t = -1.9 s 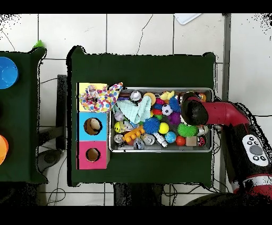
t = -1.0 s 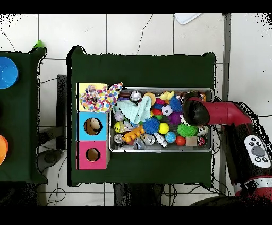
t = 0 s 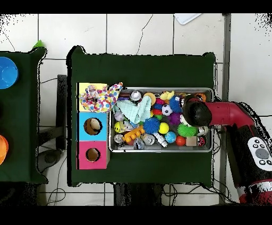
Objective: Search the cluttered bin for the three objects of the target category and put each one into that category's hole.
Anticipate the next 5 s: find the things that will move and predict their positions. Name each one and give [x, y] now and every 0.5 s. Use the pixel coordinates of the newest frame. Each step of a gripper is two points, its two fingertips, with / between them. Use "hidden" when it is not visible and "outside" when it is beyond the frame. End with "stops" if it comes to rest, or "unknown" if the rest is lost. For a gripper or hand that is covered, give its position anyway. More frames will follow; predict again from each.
gripper: [188, 96]/[188, 96] [187, 100]/[187, 100] [188, 106]/[188, 106] [175, 107]/[175, 107] [153, 108]/[153, 108] [138, 113]/[138, 113] [133, 116]/[133, 116] [120, 118]/[120, 118] [109, 111]/[109, 111] [99, 104]/[99, 104] [92, 98]/[92, 98]

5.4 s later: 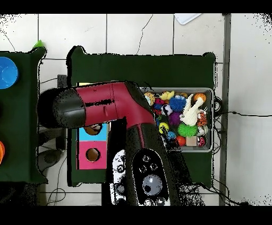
gripper: [92, 95]/[92, 95] [89, 94]/[89, 94] [83, 93]/[83, 93] [72, 84]/[72, 84] [67, 74]/[67, 74] [69, 71]/[69, 71] [78, 68]/[78, 68] [85, 68]/[85, 68] [85, 75]/[85, 75] [85, 85]/[85, 85] [88, 92]/[88, 92]

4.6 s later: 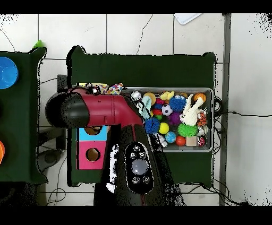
gripper: [86, 88]/[86, 88] [90, 95]/[90, 95] [96, 100]/[96, 100] [101, 101]/[101, 101] [101, 99]/[101, 99] [101, 98]/[101, 98] [99, 96]/[99, 96] [98, 96]/[98, 96] [95, 96]/[95, 96] [94, 94]/[94, 94] [94, 90]/[94, 90]

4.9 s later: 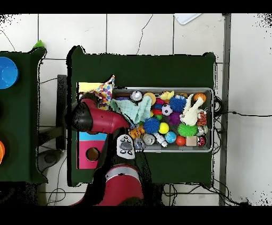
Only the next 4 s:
gripper: [94, 90]/[94, 90] [94, 90]/[94, 90] [94, 90]/[95, 90] [93, 95]/[95, 95] [90, 96]/[94, 96] [83, 92]/[93, 93] [93, 92]/[93, 92] [109, 86]/[109, 86] [116, 88]/[116, 88]

